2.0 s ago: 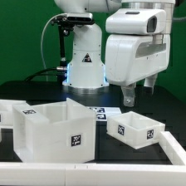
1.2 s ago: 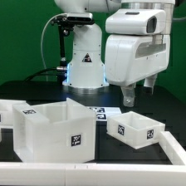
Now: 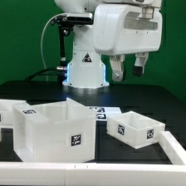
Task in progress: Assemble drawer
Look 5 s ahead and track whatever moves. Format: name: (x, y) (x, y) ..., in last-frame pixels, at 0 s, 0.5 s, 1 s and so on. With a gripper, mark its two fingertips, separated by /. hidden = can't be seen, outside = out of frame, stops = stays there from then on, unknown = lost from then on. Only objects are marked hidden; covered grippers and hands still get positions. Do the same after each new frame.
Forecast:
small white drawer tray: (136, 129) (136, 129) (136, 129) (134, 128) (131, 127) (97, 105) (85, 110) (70, 108) (69, 112) stops
gripper: (121, 79)/(136, 75) (123, 91)/(140, 88) (119, 122)/(135, 116) (116, 133)/(129, 127) (123, 127)/(123, 127) (95, 104)/(96, 104) (79, 111)/(79, 110) (64, 107)/(64, 107) (63, 114)/(64, 114) (60, 109)/(66, 105) (54, 78)/(70, 75)

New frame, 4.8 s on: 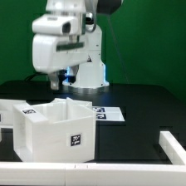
gripper: (56, 85)/(70, 81) (53, 78)/(70, 75) (37, 70)/(61, 66) (38, 72)/(64, 69) (35, 76)/(66, 70) (25, 82)/(59, 76) (26, 84)/(60, 76) (38, 87)/(72, 79) (38, 88)/(68, 79) (45, 88)/(71, 80) (47, 93)/(60, 85)

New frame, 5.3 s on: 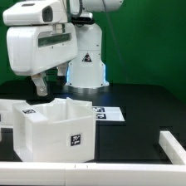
large white drawer housing: (55, 132) (55, 132) (55, 132) (55, 132) (55, 132) (54, 132) (51, 132) stops
gripper: (45, 93)/(59, 85) (45, 92)/(47, 89) (43, 97)/(40, 94) (44, 106)/(40, 101) (41, 111)/(31, 107) (31, 112)/(21, 109) (31, 112)/(22, 110) (41, 106)/(27, 105) (25, 109)/(8, 104) (44, 106)/(25, 99) (55, 109)/(40, 99)

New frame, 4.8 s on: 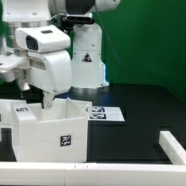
large white drawer housing: (50, 131) (50, 131) (51, 131) (52, 131) (51, 131) (49, 130) (47, 127) (75, 111) (105, 69) (98, 43) (90, 17)
gripper: (44, 107)/(26, 99) (66, 114)/(51, 103) (62, 120)/(47, 108) (52, 121)/(38, 109) (48, 119)/(41, 113) (45, 116)/(44, 115) (43, 111)/(43, 110) (72, 101)/(71, 101) (102, 77)/(101, 77) (99, 64)/(98, 65) (101, 31)/(100, 31)

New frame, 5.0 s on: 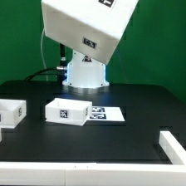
large white drawer housing: (90, 17) (86, 24) (82, 31) (76, 44) (89, 59) (98, 70) (99, 76) (101, 81) (104, 83) (107, 84) (112, 88)
gripper: (101, 31)/(100, 31) (98, 38)/(98, 39) (105, 49)/(106, 49) (104, 57)/(105, 58) (115, 70)/(116, 71) (124, 80)/(125, 80) (123, 89)/(124, 89) (130, 97)/(132, 97) (128, 97)/(130, 97) (131, 98)/(132, 99) (133, 106)/(135, 106)

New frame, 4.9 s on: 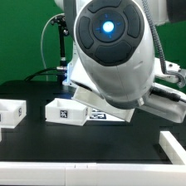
large white drawer housing: (110, 84) (119, 102) (130, 112) (141, 121) (149, 128) (154, 131) (153, 131) (152, 132) (148, 132) (148, 132) (150, 132)
gripper: (133, 103)/(134, 103) (129, 116)/(131, 116) (119, 123)/(120, 123) (129, 140)/(130, 141) (147, 148)/(148, 149) (154, 152)/(154, 153) (149, 148)/(156, 159) (146, 145)/(158, 164) (131, 147)/(142, 165) (117, 136)/(132, 149) (134, 114)/(156, 120)

